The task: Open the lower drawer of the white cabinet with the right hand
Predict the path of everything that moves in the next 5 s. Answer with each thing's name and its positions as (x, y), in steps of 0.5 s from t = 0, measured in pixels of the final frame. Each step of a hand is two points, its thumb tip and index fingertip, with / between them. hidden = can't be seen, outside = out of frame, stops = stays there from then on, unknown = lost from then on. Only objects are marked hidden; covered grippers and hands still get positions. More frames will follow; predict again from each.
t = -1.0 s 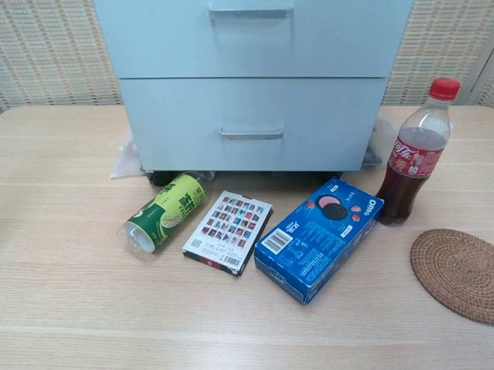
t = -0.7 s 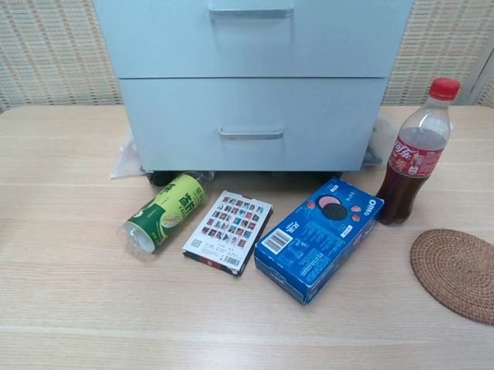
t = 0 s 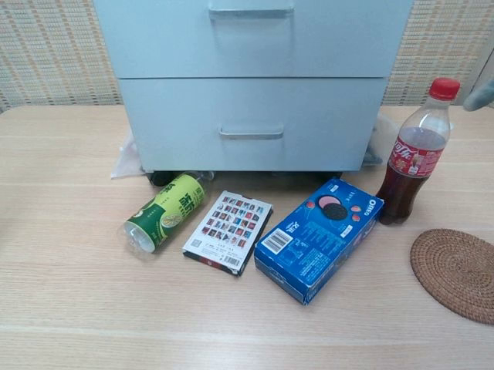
white drawer with handle: (252, 123) (252, 123) (252, 123) (252, 123) (252, 124) (252, 129) (252, 139) (252, 148) (252, 153) stops
silver robot hand: (492, 129)/(465, 108) (394, 139)/(355, 119) (318, 132)/(283, 116) (291, 140)/(260, 128) (288, 146)/(258, 134) (291, 156)/(260, 142) (295, 175)/(260, 160) (297, 194)/(259, 178) (301, 206)/(257, 187) (358, 165)/(303, 139) outside

